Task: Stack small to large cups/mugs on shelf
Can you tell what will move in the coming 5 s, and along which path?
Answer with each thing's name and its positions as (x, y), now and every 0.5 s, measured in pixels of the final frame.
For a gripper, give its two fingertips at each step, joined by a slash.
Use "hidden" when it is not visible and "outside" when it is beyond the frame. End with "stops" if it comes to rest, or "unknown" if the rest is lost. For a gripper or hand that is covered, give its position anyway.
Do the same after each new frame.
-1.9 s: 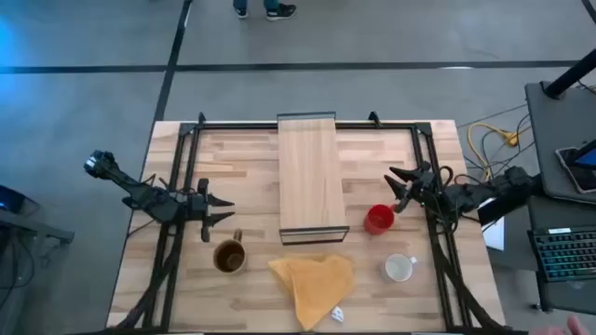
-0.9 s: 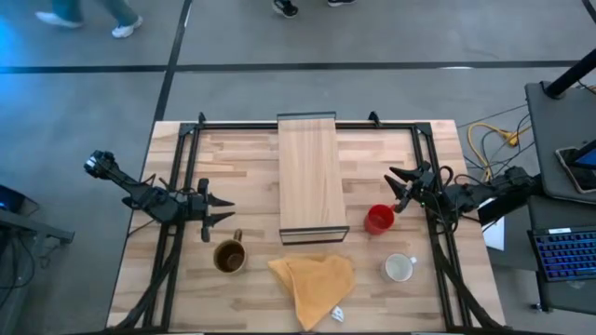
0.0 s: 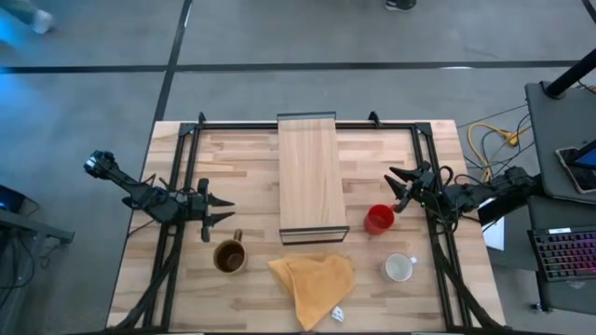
robot's left gripper: (234, 205)/(234, 211) (234, 205)/(234, 211) (234, 205)/(234, 211) (234, 205)/(234, 211) (234, 203)/(234, 210) (213, 177)/(211, 183) (212, 174)/(211, 179) (220, 178)/(220, 183) stops
robot's right gripper: (384, 175)/(389, 168) (384, 175)/(389, 168) (384, 175)/(389, 168) (386, 172)/(389, 168) (387, 172)/(387, 170) (393, 164)/(393, 163) (397, 159)/(396, 157) (401, 165)/(409, 159) (392, 171)/(398, 165) (393, 183)/(399, 177) (385, 202)/(392, 193)

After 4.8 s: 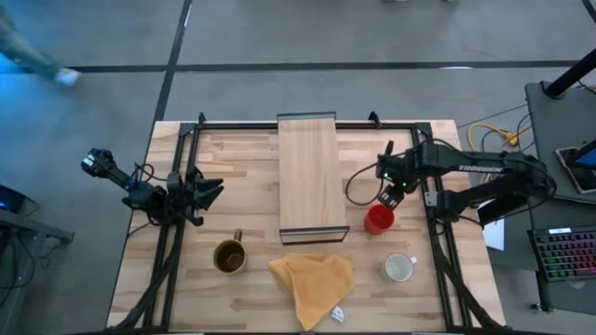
red mug: (379, 219) (379, 219) (379, 219) (379, 219) (386, 214) (357, 189) (323, 150) (320, 144) (317, 138) stops
robot's right gripper: (391, 196)/(398, 189) (384, 210)/(391, 200) (382, 213)/(389, 203) (385, 208)/(387, 205) (392, 205)/(392, 205) (366, 177)/(366, 177) (334, 140)/(334, 140) (331, 127)/(331, 126) (325, 123)/(326, 123) (320, 125)/(321, 124) (317, 119)/(321, 116)

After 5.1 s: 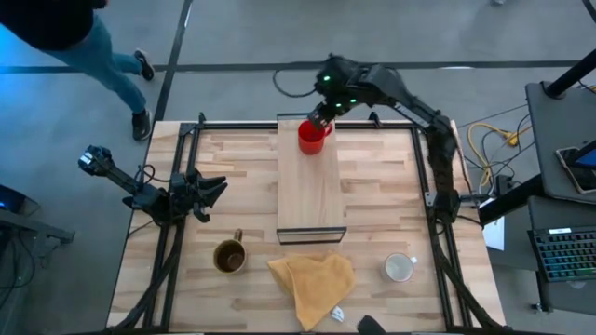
robot's right gripper: (320, 114)/(324, 111) (331, 146)/(334, 143) (318, 150)/(320, 148) (305, 144)/(307, 142) (346, 170)/(348, 167) (406, 223)/(408, 221) (404, 247)/(410, 235) (403, 256)/(407, 244) (404, 257)/(408, 247) (397, 257)/(402, 247) (397, 252)/(399, 247)

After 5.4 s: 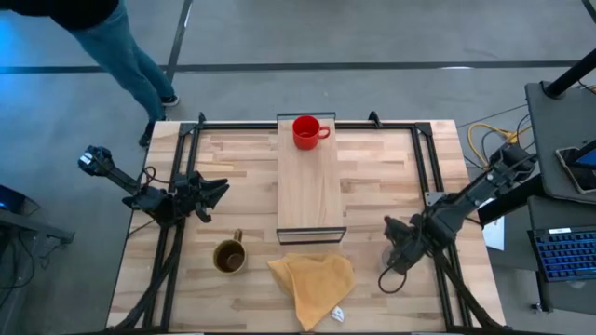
white mug: (397, 260) (398, 225) (360, 201) (323, 177) (317, 163) (315, 162) (314, 163) stops
robot's left gripper: (227, 181)/(228, 185) (227, 180)/(228, 184) (226, 180)/(228, 183) (226, 180)/(228, 183) (226, 180)/(228, 183) (226, 180)/(228, 184) (226, 180)/(228, 183) (226, 180)/(228, 184) (226, 180)/(228, 184) (226, 179)/(227, 183) (236, 203)/(237, 206)
robot's right gripper: (398, 250)/(398, 250) (402, 217)/(402, 217) (359, 182)/(359, 182) (320, 161)/(320, 161) (323, 152)/(323, 151) (322, 152)/(322, 152) (318, 157)/(318, 156) (316, 156)/(318, 154) (314, 151)/(319, 146) (333, 158)/(335, 157) (336, 182)/(336, 182)

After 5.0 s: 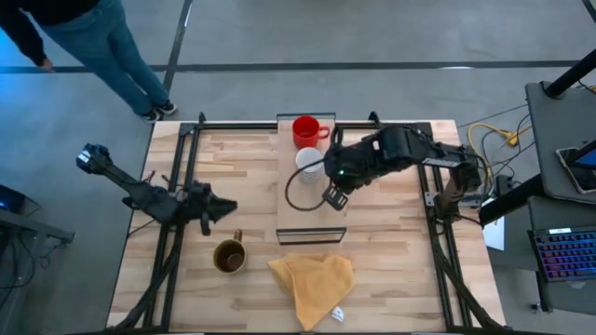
robot's left gripper: (236, 203)/(237, 206) (222, 227)/(222, 227) (234, 240)/(234, 242) (244, 237)/(244, 239) (236, 235)/(236, 236) (222, 236)/(222, 238) (224, 241)/(227, 246) (220, 237)/(222, 241) (222, 249)/(224, 254) (227, 253)/(230, 258) (230, 256)/(233, 261)
robot's right gripper: (336, 182)/(336, 182) (344, 172)/(352, 166) (365, 174)/(375, 165) (377, 169)/(388, 161) stops

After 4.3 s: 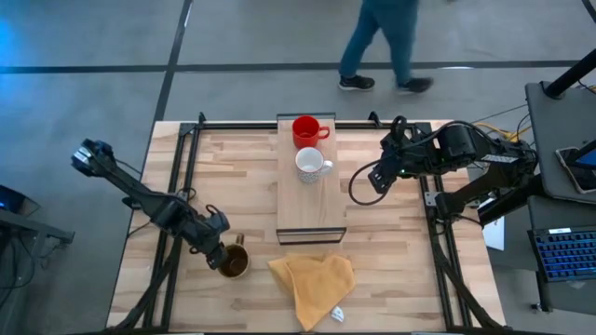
brown mug: (234, 260) (233, 260) (232, 260) (232, 253) (230, 249) (228, 249) (228, 247) (228, 247) (228, 247) (227, 245) (225, 242)
robot's left gripper: (224, 251)/(228, 256) (229, 256)/(233, 261) (232, 255)/(233, 255) (240, 241)/(240, 242) (243, 236)/(242, 237) (240, 239)/(239, 242) (237, 227)/(235, 234) (215, 229)/(222, 232) (210, 246)/(218, 248) (215, 247)/(222, 247) (217, 244)/(218, 244)

